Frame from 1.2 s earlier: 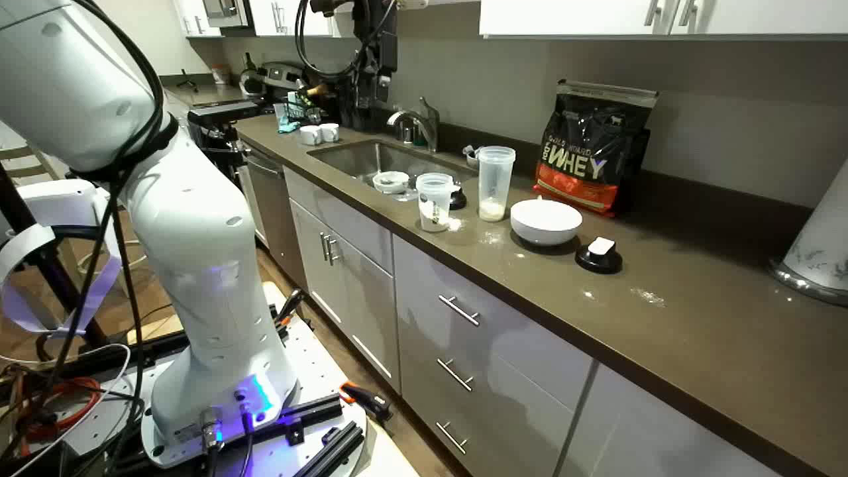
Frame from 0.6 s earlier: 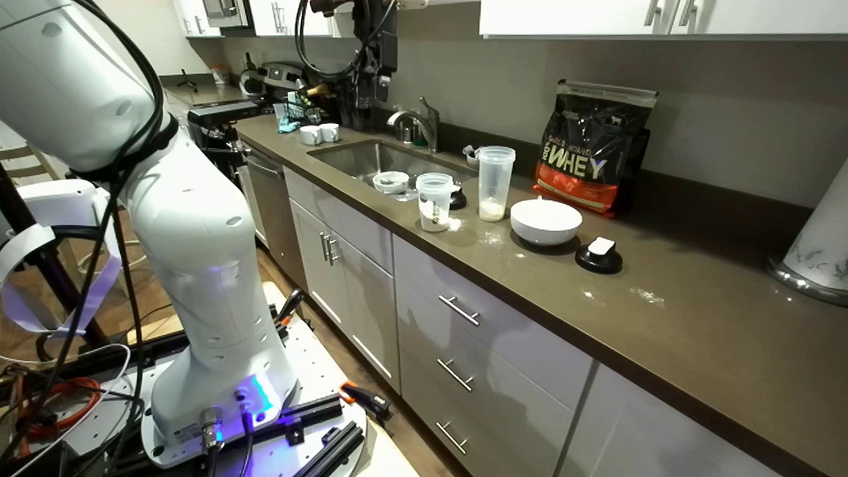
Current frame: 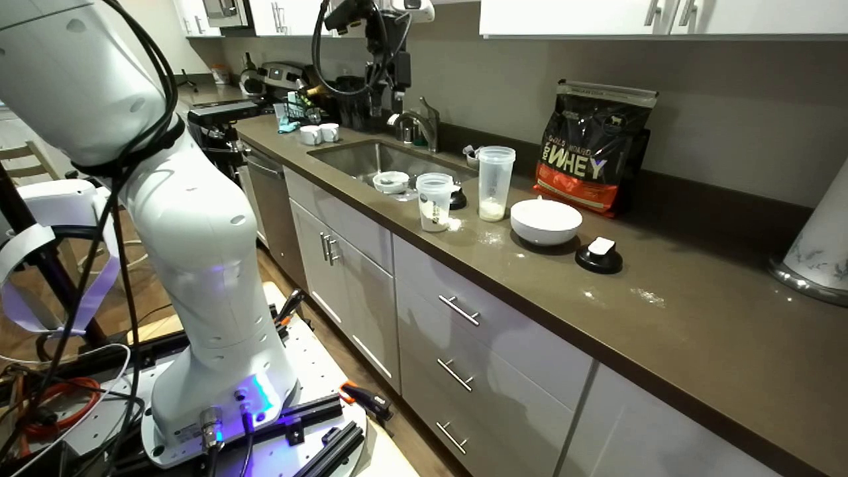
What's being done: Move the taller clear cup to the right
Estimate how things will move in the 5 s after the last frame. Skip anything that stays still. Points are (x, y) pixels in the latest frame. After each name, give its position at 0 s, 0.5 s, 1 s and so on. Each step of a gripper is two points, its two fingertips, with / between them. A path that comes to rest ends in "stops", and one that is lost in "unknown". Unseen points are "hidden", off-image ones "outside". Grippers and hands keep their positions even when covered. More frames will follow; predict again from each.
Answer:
tall clear shaker cup: (494, 183) (494, 183) (494, 183) (494, 183) (494, 183) (494, 183) (494, 183) (494, 183) (493, 182) (489, 179) (482, 167)
gripper: (397, 114)/(378, 116) (421, 123)/(402, 122) (439, 120)/(420, 117) (450, 127)/(431, 122) (467, 126)/(450, 120) (497, 126)/(482, 120) (509, 148)/(496, 141) (501, 166)/(494, 160) (498, 167)/(494, 162) (495, 163)/(494, 162) (488, 149)/(487, 148)

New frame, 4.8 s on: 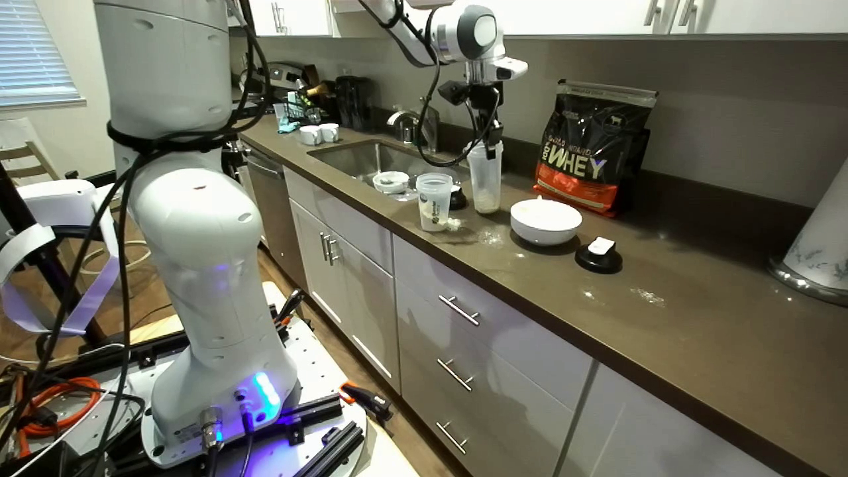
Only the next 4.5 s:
tall clear shaker cup: (485, 176) (478, 153) (489, 148) (520, 160) (549, 174) (576, 200) (594, 223) (599, 236) (600, 245) (600, 245)
gripper: (492, 159)/(491, 158) (483, 133)/(482, 133) (495, 126)/(493, 126) (526, 135)/(525, 135) (554, 149)/(553, 149) (578, 174)/(578, 173) (596, 199)/(596, 198) (602, 216)/(603, 215) (605, 224)/(608, 220) (612, 192)/(618, 180)

